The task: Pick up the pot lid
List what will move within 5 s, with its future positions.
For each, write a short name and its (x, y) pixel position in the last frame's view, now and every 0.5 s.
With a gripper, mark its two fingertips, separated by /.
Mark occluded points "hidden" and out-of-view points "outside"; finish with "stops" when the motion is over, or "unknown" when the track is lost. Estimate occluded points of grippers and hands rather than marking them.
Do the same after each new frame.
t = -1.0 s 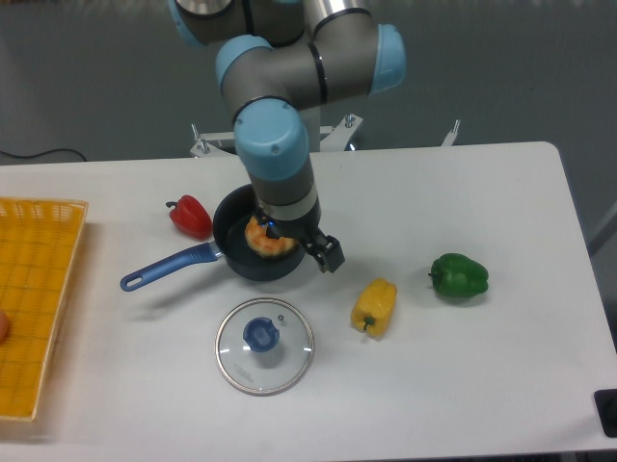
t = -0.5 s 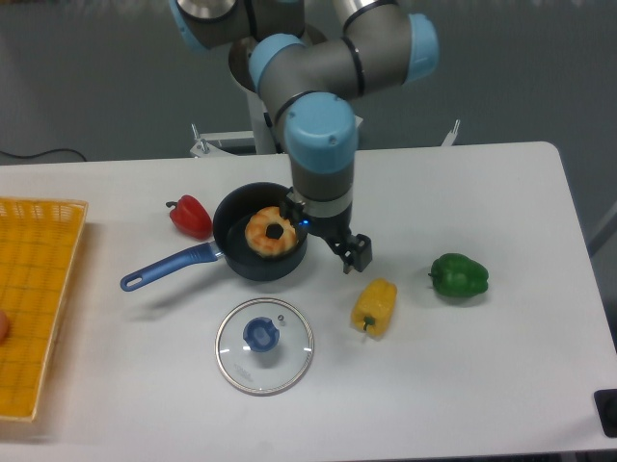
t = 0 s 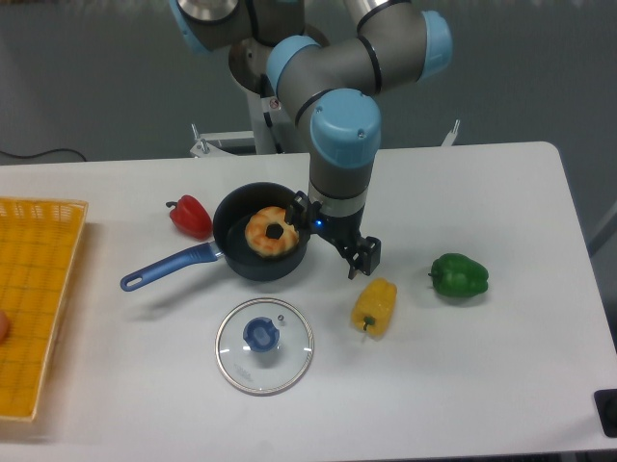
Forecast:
gripper: (353, 273)/(308, 243) (342, 283)/(293, 258) (323, 305)/(273, 282) (305, 332)/(265, 297) (292, 334)/(257, 298) (290, 336)/(255, 302) (287, 340)/(251, 305) (286, 346)/(250, 312) (285, 347)/(248, 314) stops

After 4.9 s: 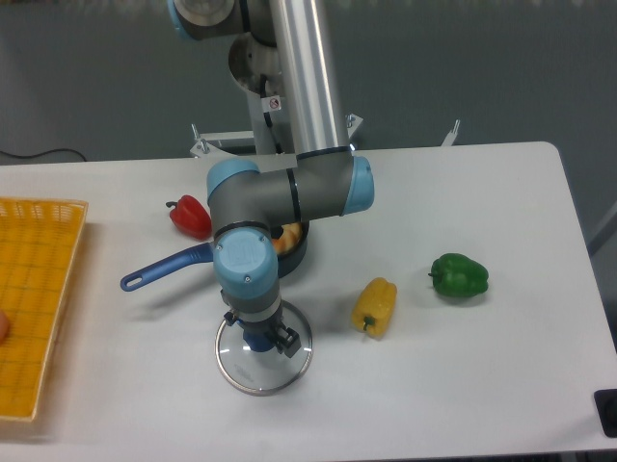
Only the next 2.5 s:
glass pot lid with blue knob: (264, 346) (264, 346) (261, 345) (263, 343) (271, 334) (286, 314)
gripper: (283, 348)/(246, 317) (279, 346)/(248, 320) (275, 345)/(247, 322) (271, 343)/(250, 325) (281, 334)/(260, 317) (300, 306)/(281, 286)

